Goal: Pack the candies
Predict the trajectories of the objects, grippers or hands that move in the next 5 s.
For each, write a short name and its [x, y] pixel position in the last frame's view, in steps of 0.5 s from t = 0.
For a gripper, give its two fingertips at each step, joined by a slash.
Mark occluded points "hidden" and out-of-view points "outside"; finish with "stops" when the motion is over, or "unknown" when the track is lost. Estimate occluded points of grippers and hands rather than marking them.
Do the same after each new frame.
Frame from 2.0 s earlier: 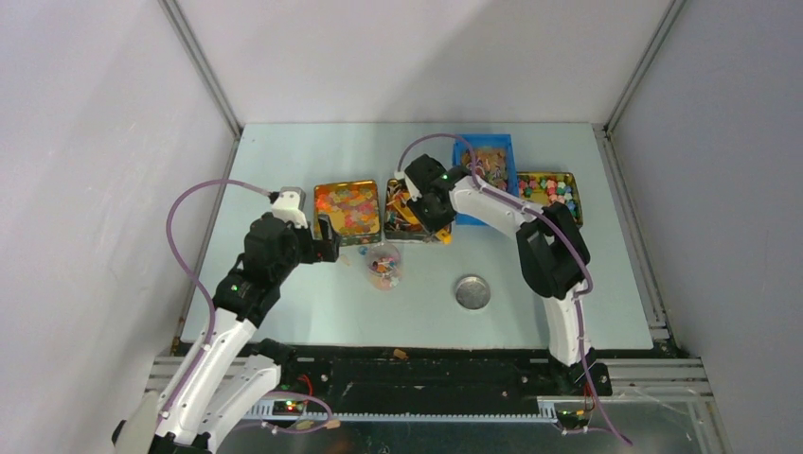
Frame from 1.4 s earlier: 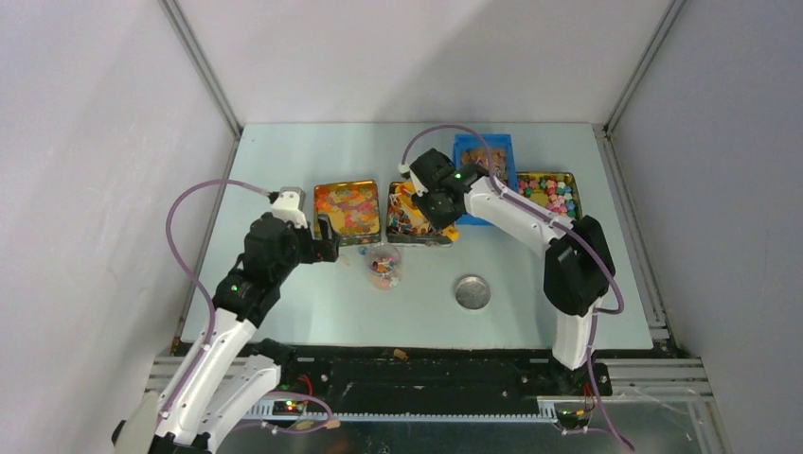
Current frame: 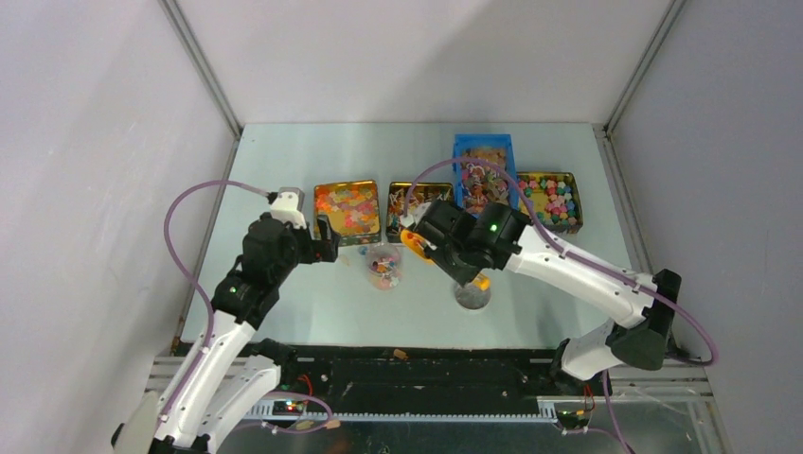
orange scoop: [440, 258] [422, 271] [412, 270] [412, 270] [414, 270] [418, 262] [423, 254] [432, 248] [443, 242] [468, 244] [504, 247]
robot's right gripper: [459, 275]/[465, 268] [441, 286]/[446, 279] [434, 281]/[438, 273] [438, 275]/[442, 267] [440, 273]/[444, 265] [434, 273]/[437, 265] [437, 274]/[442, 266] [457, 262]/[464, 257] [454, 261]/[461, 257] [473, 272]/[481, 269] [504, 275]/[511, 274]

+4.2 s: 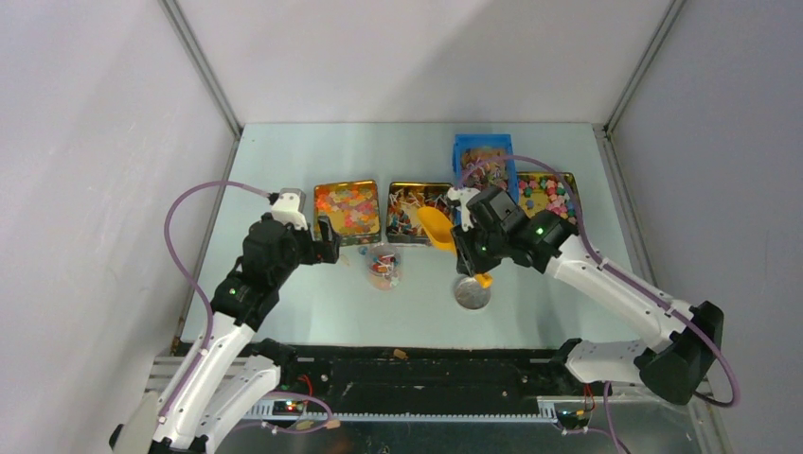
orange scoop: [449, 242] [486, 245] [510, 247] [512, 251] [509, 260] [507, 263] [506, 269] stops
robot's right gripper: [460, 268]/[467, 264] [491, 275]/[498, 274] [509, 270]/[517, 270] [506, 278]/[513, 278] [505, 283]/[512, 283] [504, 283]/[512, 284] [497, 277]/[521, 279] [486, 285]/[512, 283] [444, 301]/[463, 294] [451, 300]/[464, 295] [453, 297]/[453, 297]

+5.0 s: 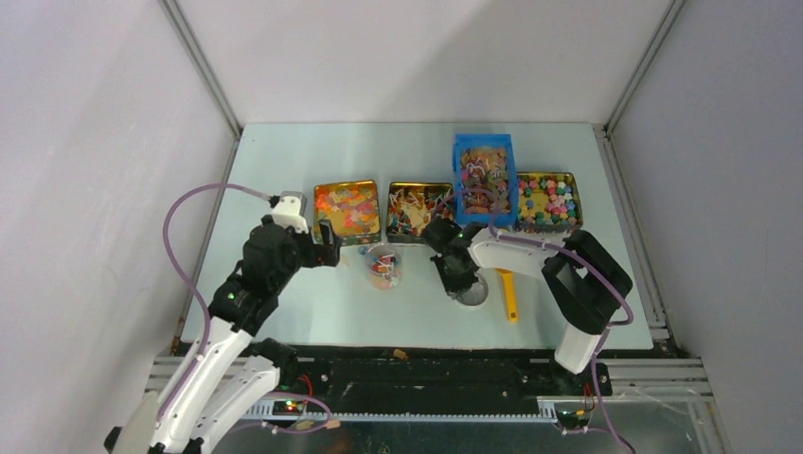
round silver lid: [469, 290] [451, 288] [431, 291] [410, 318] [407, 319] [407, 302] [405, 249] [367, 214] [365, 212] [374, 217] [383, 223]
robot's left gripper: [304, 233]/[340, 237] [318, 225]/[351, 237] [370, 250]/[375, 293] [404, 283]/[389, 324] [405, 312]/[398, 325] [405, 305]/[404, 309] [397, 246]/[399, 249] [355, 201]/[357, 202] [362, 209]/[364, 209] [376, 216]/[377, 216] [377, 218]/[378, 218]
robot's right gripper: [454, 296]/[454, 296] [432, 278]/[432, 278] [433, 300]/[433, 300] [413, 324]/[413, 324] [412, 324]/[412, 324] [416, 295]/[421, 280] [430, 233]/[457, 231] [400, 227]/[425, 229] [407, 225]/[423, 225] [395, 226]/[403, 225] [396, 223]/[397, 223]

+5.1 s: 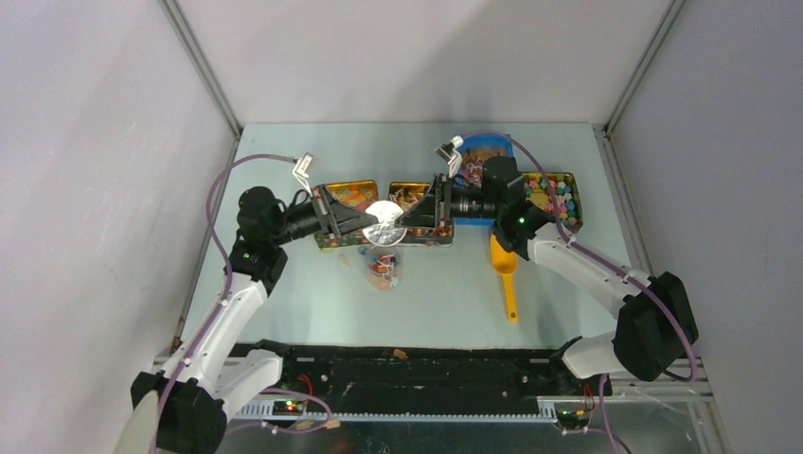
round silver lid: [384, 223] [382, 232] [381, 241] [379, 251] [380, 254] stops
robot's left gripper: [377, 218]/[377, 218] [360, 216]/[377, 215] [313, 211]/[344, 211] [320, 234]/[350, 232] [325, 239]/[355, 238] [331, 242]/[361, 243] [341, 247]/[367, 248] [346, 250]/[371, 251] stops
robot's right gripper: [396, 223]/[396, 223] [395, 231]/[395, 230] [392, 243]/[393, 244] [390, 249]/[391, 249] [392, 254]/[393, 255] [392, 253]/[393, 253] [394, 248]/[395, 249] [393, 248]/[394, 248] [390, 257]/[391, 258] stops

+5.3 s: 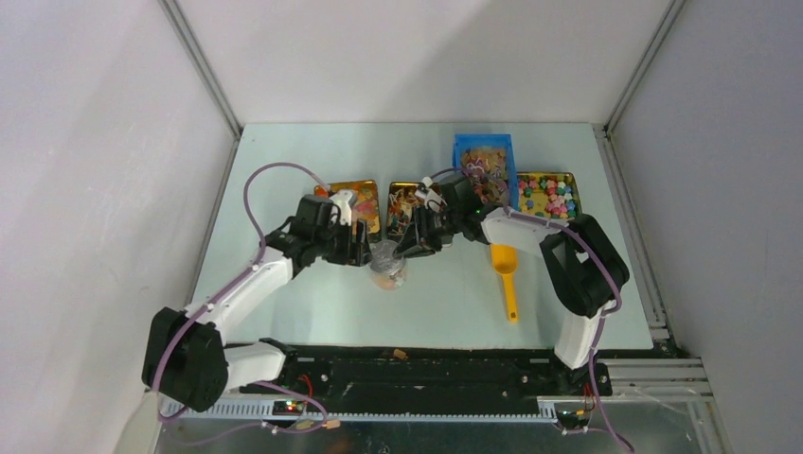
robot's left gripper: [351, 254]/[373, 257] [360, 249]/[374, 251] [366, 250]/[380, 253] [367, 250]/[383, 253] [369, 250]/[387, 254] [367, 250]/[387, 254] [363, 231]/[387, 237] [323, 225]/[348, 224] [307, 250]/[333, 245] stops
robot's right gripper: [394, 254]/[398, 256] [392, 246]/[403, 251] [401, 242]/[417, 247] [404, 255]/[408, 257] [403, 255]/[404, 256] [401, 256]/[411, 258] [402, 256]/[424, 256] [371, 255]/[396, 235] [379, 278]/[399, 248] [377, 272]/[395, 241] [383, 273]/[400, 244]

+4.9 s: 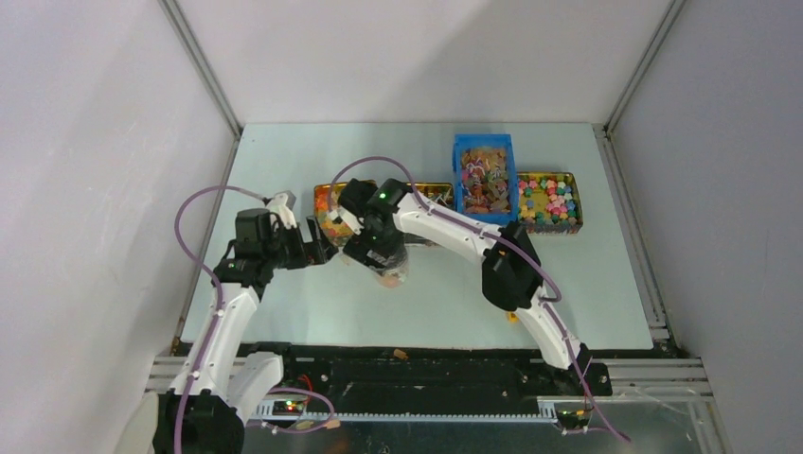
robot's left gripper: [307, 253]/[336, 248] [307, 251]/[336, 247] [308, 252]/[337, 247] [316, 242]/[344, 244] [359, 261]/[384, 283] [362, 257]/[389, 277] [363, 252]/[391, 272] [368, 262]/[394, 283] [380, 258]/[405, 279] [387, 254]/[411, 274] [391, 249]/[415, 270]
robot's right gripper: [383, 273]/[400, 244] [380, 274]/[399, 248] [376, 276]/[399, 251] [382, 259]/[409, 238] [418, 252]/[446, 242] [419, 248]/[446, 239] [399, 247]/[424, 246] [392, 242]/[416, 243] [391, 240]/[414, 244] [391, 243]/[412, 247] [393, 248]/[413, 251]

